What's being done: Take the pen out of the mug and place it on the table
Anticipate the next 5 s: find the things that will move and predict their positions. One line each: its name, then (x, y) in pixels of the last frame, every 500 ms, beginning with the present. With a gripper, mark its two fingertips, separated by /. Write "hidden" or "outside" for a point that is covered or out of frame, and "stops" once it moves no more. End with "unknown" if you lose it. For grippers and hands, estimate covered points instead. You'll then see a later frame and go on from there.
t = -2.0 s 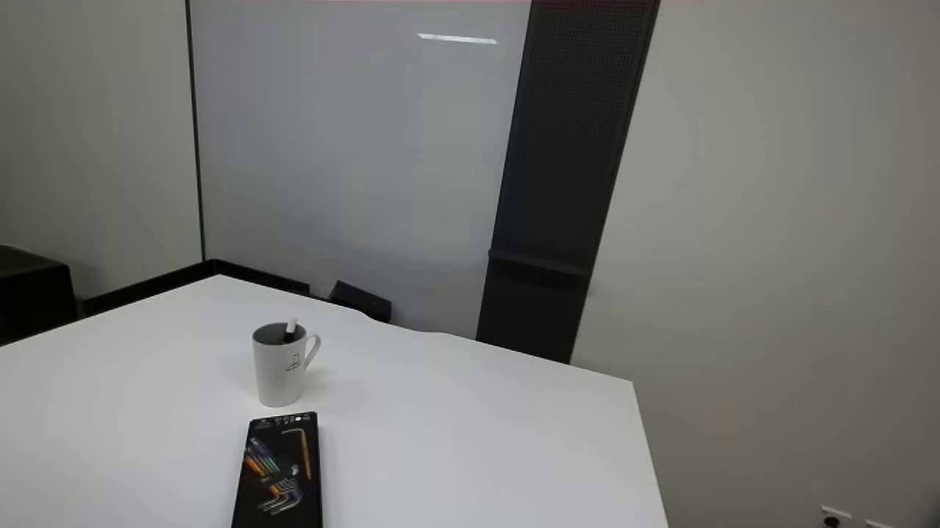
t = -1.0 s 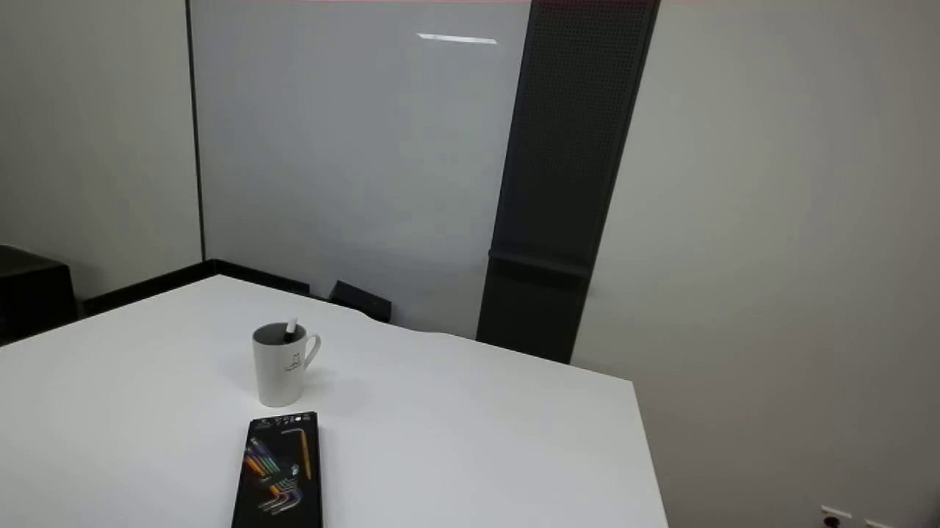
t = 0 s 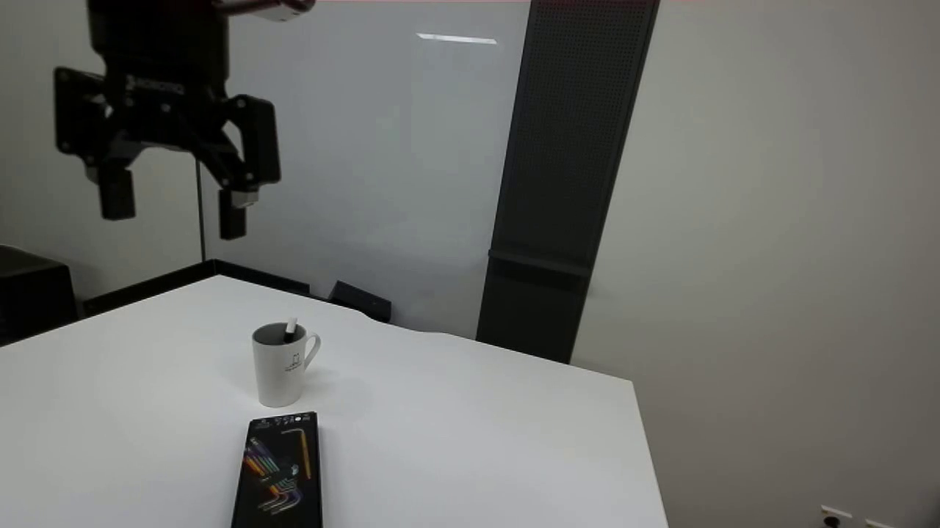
gripper: (234, 235)/(130, 218) (331, 218)/(245, 204) (373, 218)/(299, 204) (380, 218)/(314, 207) (354, 221)/(293, 210) (336, 232)/(278, 222) (328, 246)/(272, 237) (325, 256)/(269, 248) (324, 266)/(270, 258) (326, 297)/(272, 289) (323, 303)/(274, 294)

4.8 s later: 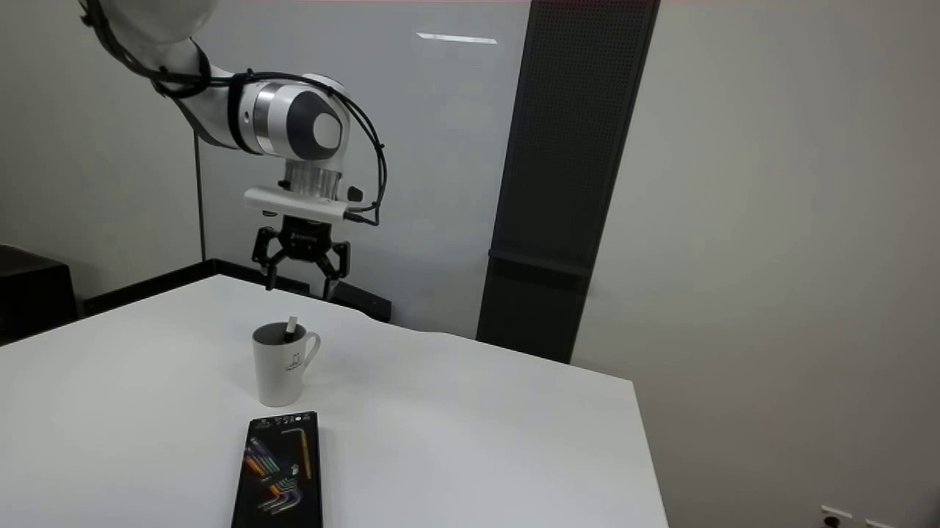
black and white marker pen: (284, 358) (284, 358) (284, 358) (284, 358) (284, 358) (284, 358) (284, 358) (284, 358) (286, 356) (289, 351) (301, 329)
gripper: (324, 299)/(273, 290) (327, 316)/(280, 306) (328, 320)/(282, 310) (323, 323)/(277, 313) (315, 330)/(267, 320) (316, 327)/(268, 317) (317, 330)/(270, 321) (318, 325)/(272, 317) (308, 327)/(282, 322) (302, 325)/(289, 323) (314, 307)/(301, 305)

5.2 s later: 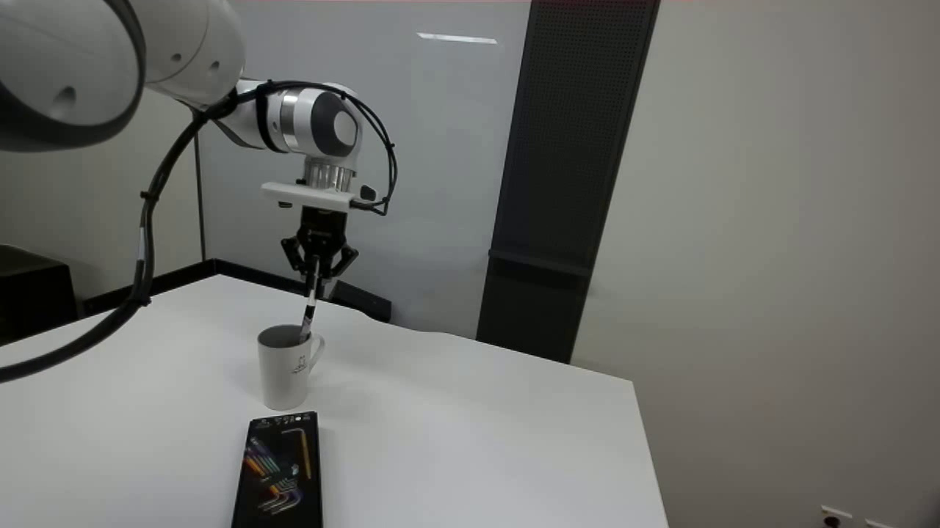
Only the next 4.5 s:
black and white marker pen: (308, 315) (313, 291) (300, 267) (277, 252) (247, 280) (217, 320) (193, 353) (158, 394) (153, 452) (147, 452)
gripper: (321, 299)/(308, 296) (326, 278)/(312, 276) (312, 251)/(298, 249) (289, 236)/(274, 234) (258, 254)/(242, 252) (233, 295)/(216, 294) (211, 333)/(193, 331) (181, 366)/(163, 364) (195, 370)/(157, 366) (235, 326)/(184, 317)

